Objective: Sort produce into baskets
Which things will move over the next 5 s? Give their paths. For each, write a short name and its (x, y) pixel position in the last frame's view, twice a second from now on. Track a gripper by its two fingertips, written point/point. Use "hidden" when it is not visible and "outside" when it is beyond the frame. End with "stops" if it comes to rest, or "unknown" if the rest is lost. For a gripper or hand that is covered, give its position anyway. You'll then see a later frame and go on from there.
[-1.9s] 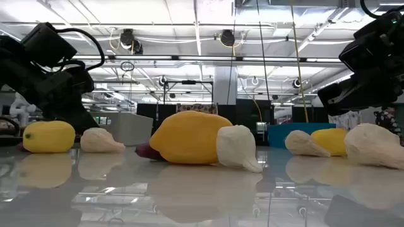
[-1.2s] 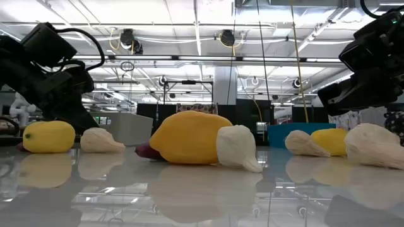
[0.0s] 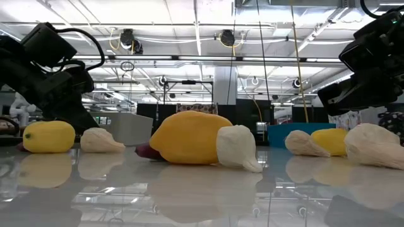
large orange-yellow lemon: (191, 137) (191, 137) (191, 137) (191, 137) (191, 137) (191, 137) (191, 137) (191, 137) (191, 137) (191, 137) (199, 139)
robot's left gripper: (98, 137)/(97, 131) (98, 137)/(97, 131) (98, 138)/(97, 131) (99, 137)/(99, 131) (116, 116)/(120, 107) (137, 46)/(130, 28) (175, 30)/(164, 7) (224, 47)/(222, 19) (210, 99)/(216, 82) (201, 112)/(205, 98) (204, 134)/(208, 125)
robot's right gripper: (337, 108)/(336, 108) (337, 108)/(336, 108) (337, 107)/(336, 108) (327, 87)/(326, 87) (316, 32)/(315, 32) (307, 23)/(307, 23) (295, 3)/(294, 3) outside (283, 3)/(283, 3) (283, 7)/(283, 7) (284, 10)/(283, 10)

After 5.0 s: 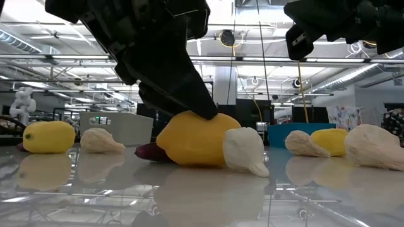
large orange-yellow lemon: (199, 139) (198, 139) (201, 139) (204, 138) (206, 138) (206, 138) (206, 138) (205, 123) (197, 72) (181, 9) (155, 45)
robot's left gripper: (204, 134)/(208, 125) (200, 138)/(201, 131) (213, 128)/(214, 125) (223, 118)/(224, 111) (223, 100)/(223, 83) (213, 123)/(211, 115) (215, 146)/(215, 145) (218, 144)/(220, 142) (202, 72)/(200, 61) (188, 17)/(188, 5) (161, 49)/(163, 43)
robot's right gripper: (284, 10)/(283, 10) (284, 10)/(283, 11) (284, 15)/(284, 15) (284, 15)/(284, 15) (284, 13)/(284, 14) (284, 13)/(284, 14) (284, 15)/(284, 15) (284, 16)/(284, 17) (284, 17)/(284, 17) outside (275, 0)/(274, 1)

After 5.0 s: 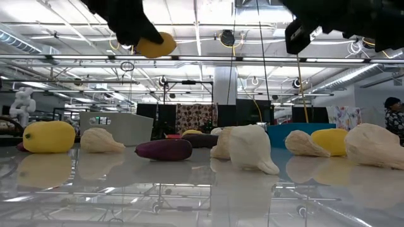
large orange-yellow lemon: (155, 45) (131, 66) (123, 90) (118, 106) (118, 107) hidden hidden hidden hidden hidden hidden
robot's left gripper: (161, 49)/(163, 43) (131, 69)/(139, 67) (119, 98)/(128, 97) (117, 108)/(126, 108) (116, 108)/(129, 107) (127, 97)/(140, 94) (148, 83)/(157, 76) (175, 72)/(181, 60) (206, 79)/(213, 69) (222, 94)/(231, 91) (274, 81)/(287, 71)
robot's right gripper: (275, 0)/(274, 1) (261, 23)/(261, 23) (261, 23)/(260, 24) (260, 24)/(260, 25) (260, 25)/(260, 25) (260, 25)/(260, 25) (260, 25)/(260, 26) (261, 29)/(261, 30) (261, 35)/(261, 35) (271, 38)/(271, 39) (282, 16)/(282, 17)

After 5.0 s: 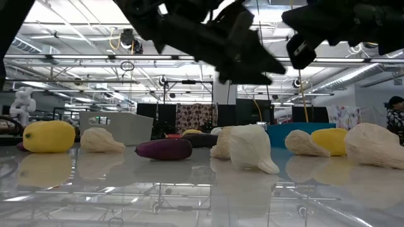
yellow lemon: (332, 142) (332, 142) (332, 142) (332, 142) (332, 142) (332, 142) (332, 142) (332, 141) (332, 134) (317, 101) (249, 71)
robot's left gripper: (274, 81)/(287, 71) (329, 70)/(347, 58) (346, 85)/(366, 76) (327, 105)/(343, 100) (325, 129)/(342, 128) (323, 132)/(340, 131) (320, 134)/(337, 134) (319, 137)/(332, 137) (323, 132)/(333, 131) (308, 96)/(316, 93) (244, 61)/(247, 55)
robot's right gripper: (282, 16)/(282, 17) outside outside (321, 11)/(321, 12) (327, 46)/(327, 46) (339, 60)/(339, 60) (339, 58)/(339, 58) (338, 57)/(338, 57) (338, 55)/(338, 55) (337, 54)/(337, 54) (333, 61)/(333, 61)

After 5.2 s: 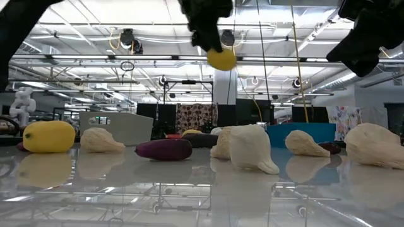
yellow lemon: (222, 59) (184, 78) (146, 97) hidden hidden hidden hidden hidden hidden hidden hidden
robot's left gripper: (217, 57)/(219, 51) (148, 64)/(154, 64) (125, 92)/(132, 94) (124, 93)/(135, 97) (163, 82)/(173, 78) (173, 71)/(182, 57) (122, 78)/(134, 64) (109, 91)/(123, 82) (81, 89)/(97, 80) (83, 110)/(104, 106) (85, 114)/(106, 111)
robot's right gripper: (328, 60)/(328, 60) (328, 72)/(328, 72) (319, 67)/(319, 67) (317, 65)/(317, 65) (316, 65)/(316, 65) (310, 64)/(310, 64) (305, 52)/(305, 52) (304, 58)/(304, 58) (291, 34)/(291, 34) stops

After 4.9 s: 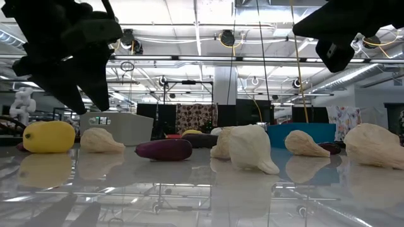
yellow lemon with green stem: (49, 137) (49, 137) (49, 137) (49, 137) (95, 104) (121, 87) (134, 93) (130, 98) (120, 110) hidden hidden
robot's left gripper: (85, 114)/(106, 111) (57, 116)/(76, 119) (49, 134)/(67, 139) (50, 135)/(63, 139) (92, 105)/(100, 108) (124, 83)/(131, 86) (132, 92)/(140, 94) (128, 97)/(135, 99) (118, 109)/(128, 113) (121, 106)/(133, 110) (152, 89)/(164, 89)
robot's right gripper: (294, 32)/(294, 32) (294, 35)/(294, 35) (294, 35)/(294, 35) (294, 35)/(294, 35) (296, 39)/(296, 39) (301, 56)/(301, 56) (308, 66)/(308, 66) stops

